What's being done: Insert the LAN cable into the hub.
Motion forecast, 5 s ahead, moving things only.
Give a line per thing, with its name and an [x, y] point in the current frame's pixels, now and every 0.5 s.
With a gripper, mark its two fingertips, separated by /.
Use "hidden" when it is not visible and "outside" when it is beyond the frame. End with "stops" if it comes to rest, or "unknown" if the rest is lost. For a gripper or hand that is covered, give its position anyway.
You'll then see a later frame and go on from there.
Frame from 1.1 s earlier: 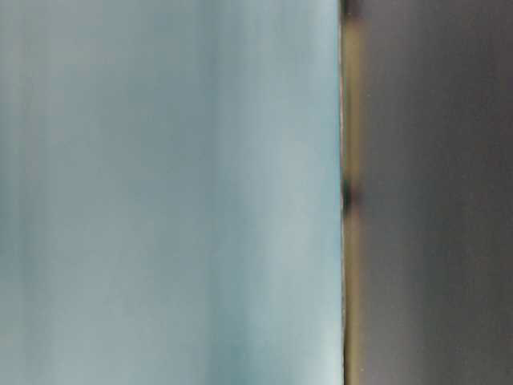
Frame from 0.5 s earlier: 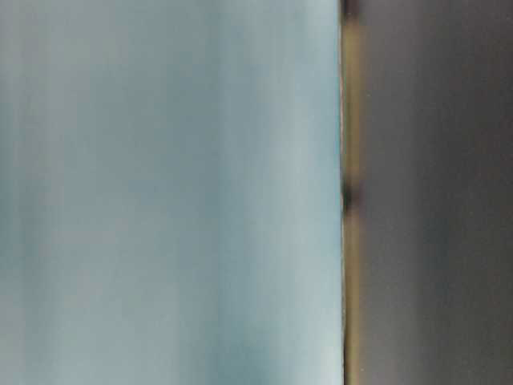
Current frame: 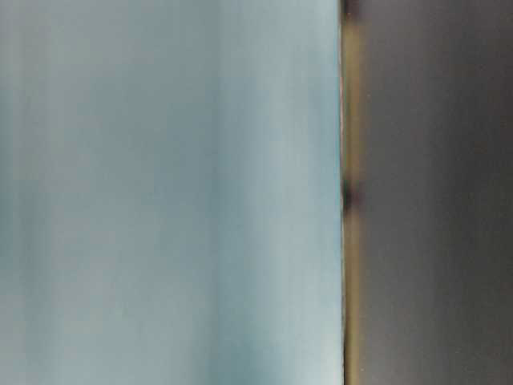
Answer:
gray USB hub: hidden hidden hidden hidden hidden hidden [470, 346] [471, 348] [471, 348] [454, 334] [432, 313]
left gripper: outside outside [496, 352]/[483, 346] [511, 351]/[511, 348] [511, 340]/[511, 337] [508, 346]/[504, 339] [489, 365]/[470, 354] [488, 370]/[467, 357] [488, 370]/[467, 357] [472, 353]/[450, 341] [451, 328]/[429, 316]
right gripper: outside outside [321, 15]/[315, 25] [325, 12]/[318, 22] [346, 4]/[339, 13] [379, 24]/[370, 34] outside outside outside outside [493, 135]/[479, 136]

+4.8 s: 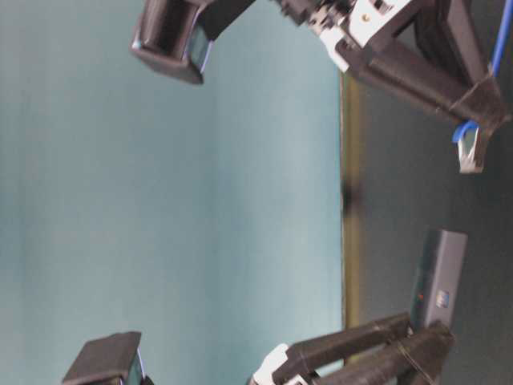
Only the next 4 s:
gray USB hub: [432, 316] [432, 308] [432, 300] [433, 300] [440, 298] [450, 290] [457, 288] [462, 293] [467, 298]
blue LAN cable: [489, 87] [480, 97] [471, 108] [478, 109] [484, 117] [494, 130] [499, 144] [500, 159] [501, 174]
left gripper: [450, 331]/[429, 319] [451, 323]/[429, 311] [452, 315]/[430, 303] [453, 311]/[431, 300] [460, 306]/[438, 295] [471, 296]/[449, 284] [478, 295]/[456, 283] [483, 302]/[460, 290] [488, 309]/[465, 297]
right gripper: [499, 126]/[485, 127] [485, 148]/[471, 149] [471, 169]/[458, 171] [478, 169]/[465, 170] [485, 169]/[472, 170] [500, 163]/[486, 162] [508, 156]/[492, 156] [510, 151]/[490, 152] [511, 147]/[488, 149]

